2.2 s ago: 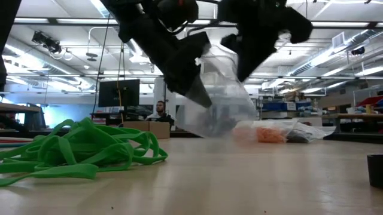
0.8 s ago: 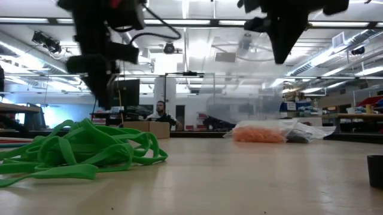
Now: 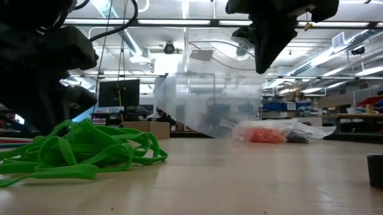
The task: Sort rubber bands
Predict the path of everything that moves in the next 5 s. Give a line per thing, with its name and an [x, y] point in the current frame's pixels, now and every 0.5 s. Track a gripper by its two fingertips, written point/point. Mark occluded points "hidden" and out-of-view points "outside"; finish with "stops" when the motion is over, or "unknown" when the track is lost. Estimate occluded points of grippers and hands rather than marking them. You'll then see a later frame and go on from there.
clear zipper bag: [212, 88] [212, 92] [211, 93] [211, 93] [211, 93] [214, 94] [229, 99] [239, 101] stops
green rubber band: [53, 143] [53, 143] [53, 141] [107, 103] [169, 59] [218, 37] [228, 64] [231, 77] [241, 104] [251, 128] [247, 128]
robot's left gripper: [63, 135]/[51, 131] [53, 137]/[39, 133] [57, 149]/[45, 147] [99, 99]/[99, 98] [190, 8]/[190, 8] [218, 40]/[218, 40] [225, 59]/[224, 59] [218, 64]/[217, 64] [210, 70]/[209, 70] [200, 60]/[199, 61] [140, 60]/[140, 60]
robot's right gripper: [260, 72]/[260, 72] [260, 77]/[260, 77] [258, 76]/[258, 76] [257, 75]/[257, 75] [257, 75]/[257, 75] [259, 76]/[259, 76] [270, 79]/[270, 79] [268, 81]/[268, 81] [265, 73]/[265, 73] [272, 73]/[272, 73] [277, 74]/[277, 74]

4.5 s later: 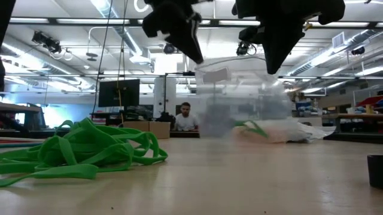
green rubber band: [251, 128] [247, 128] [242, 128] [238, 128] [236, 127] [238, 128] stops
green rubber band: [21, 155] [21, 155] [21, 155] [21, 155] [21, 155] [21, 155] [21, 155] [21, 155] [22, 155] [28, 155] [59, 129]
robot's left gripper: [201, 63]/[200, 64] [144, 58]/[144, 58] [111, 109]/[111, 109] [114, 110]/[114, 110] [137, 85]/[137, 84] [153, 57]/[153, 57] [133, 84]/[133, 84] [45, 138]/[43, 137] [24, 122]/outside [34, 169]/outside [70, 88]/[69, 88]

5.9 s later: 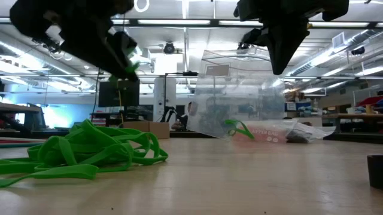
clear zipper bag: [238, 97] [236, 96] [235, 96] [237, 97] [241, 98] [242, 99] [241, 97] [239, 97] [236, 96] [231, 95] [227, 94]
green rubber band: [239, 128] [237, 128] [236, 128] [239, 129] [247, 131] [247, 132] [244, 133] [242, 132] [239, 132] [234, 131] [230, 130]
green rubber band: [126, 73] [121, 118] [177, 67] [221, 46] [234, 60] [233, 76] [239, 117] [238, 117] [235, 116] [229, 114] [225, 113]
green rubber band: [87, 141] [87, 141] [87, 141] [87, 141] [87, 141] [87, 141] [87, 141] [87, 141] [87, 141] [116, 110] [189, 34]
robot's left gripper: [136, 78]/[126, 75] [126, 111]/[122, 111] [188, 36]/[188, 36] [230, 33]/[230, 33] [234, 66]/[234, 65] [220, 58]/[219, 50] [179, 42]/[168, 29] [126, 84]/[102, 73] [115, 150]/[93, 155] [110, 143]/[109, 144] [179, 33]/[178, 33]
robot's right gripper: [277, 74]/[277, 74] [275, 74]/[275, 74] [275, 73]/[275, 73] [273, 73]/[273, 73] [272, 74]/[272, 74] [274, 75]/[274, 75] [278, 76]/[278, 76] [273, 75]/[273, 75] [274, 75]/[274, 75] [270, 74]/[270, 74] [267, 73]/[267, 73]

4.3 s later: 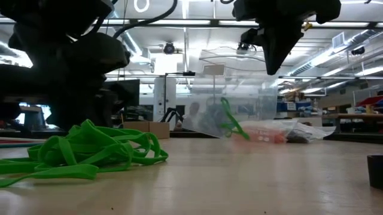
clear zipper bag: [233, 96] [229, 95] [226, 94] [221, 93] [220, 94] stops
green rubber band: [235, 131] [231, 130] [228, 129] [224, 129] [225, 129] [225, 129] [224, 128] stops
green rubber band: [231, 115] [227, 113] [223, 112] [219, 113] [219, 115] [220, 116] [218, 115] stops
green rubber band: [87, 141] [159, 65] [206, 26] [218, 44] [222, 81] [222, 105] [221, 105] stops
green rubber band: [75, 136] [75, 136] [75, 136] [75, 136] [75, 136] [75, 136] [75, 136] [75, 136] [90, 121] [127, 84] [164, 47]
robot's left gripper: [109, 158]/[106, 159] [155, 58]/[155, 58] [200, 21]/[200, 21] [212, 50]/[212, 50] [212, 38]/[206, 43] [146, 32]/[126, 26] [88, 110]/[61, 104] [85, 134]/[71, 131] [76, 141]/[65, 138] [80, 142]/[79, 142] [156, 48]/[156, 48]
robot's right gripper: [271, 74]/[271, 74] [270, 74]/[270, 74] [265, 73]/[265, 73] [261, 73]/[261, 73] [260, 73]/[260, 73] stops

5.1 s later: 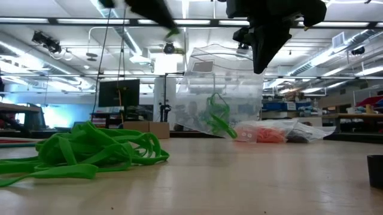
green rubber band: [172, 39] [198, 51] [219, 68] [218, 110] [218, 110] [217, 109] [217, 109] [216, 109] stops
green rubber band: [81, 145] [81, 145] [81, 145] [81, 145] [95, 128] [109, 112] [123, 96] [79, 124] [44, 148] [39, 150] [41, 151]
green rubber band: [123, 146] [123, 146] [123, 146] [123, 146] [135, 127] [147, 109] [159, 90] [163, 124] [166, 151] stops
tangle of green rubber bands: [99, 147] [99, 147] [99, 147] [99, 147] [113, 127] [126, 107] [139, 87] [130, 128] [123, 161] stops
robot's left gripper: [175, 32]/[175, 32] [210, 30]/[210, 30] [216, 47]/[214, 49] [188, 28]/[178, 20] [128, 79]/[96, 68] [115, 149]/[80, 145] [134, 94]/[133, 94] outside [123, 37]/[101, 27] [74, 128]/[45, 123] [64, 162]/[44, 165]

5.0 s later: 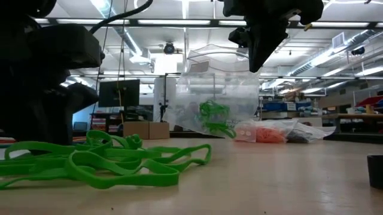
clear zipper bag: [214, 93] [211, 93] [211, 93] [210, 93] [221, 96] [214, 94] [211, 93] stops
green rubber band: [220, 130] [216, 128] [217, 128] [216, 128] [238, 130] [223, 130] stops
green rubber band: [212, 116] [209, 115] [209, 115] [209, 115] [225, 121] [215, 119] stops
green rubber band: [215, 110] [213, 109] [213, 110] [212, 110] [226, 116] [217, 113] stops
green rubber band: [213, 107] [211, 106] [211, 107] [210, 107] [219, 115] [214, 112] stops
green rubber band: [41, 151] [122, 72] [206, 39] [215, 38] [211, 64] [215, 100] [214, 102] [214, 101] [213, 101] [212, 101] [215, 103]
green rubber band: [166, 151] [166, 151] [166, 151] [166, 151] [166, 151] [166, 151] [166, 151] [166, 151] [182, 88] [200, 44] [209, 45]
robot's left gripper: [64, 162]/[44, 165] [130, 65]/[130, 65] [205, 29]/[205, 29] [214, 33]/[214, 33] [208, 54]/[208, 56] [191, 30]/[192, 26] [173, 81]/[165, 76] [174, 154]/[169, 161] [176, 107]/[176, 107] [203, 21]/[203, 21] [214, 37]/[214, 37]

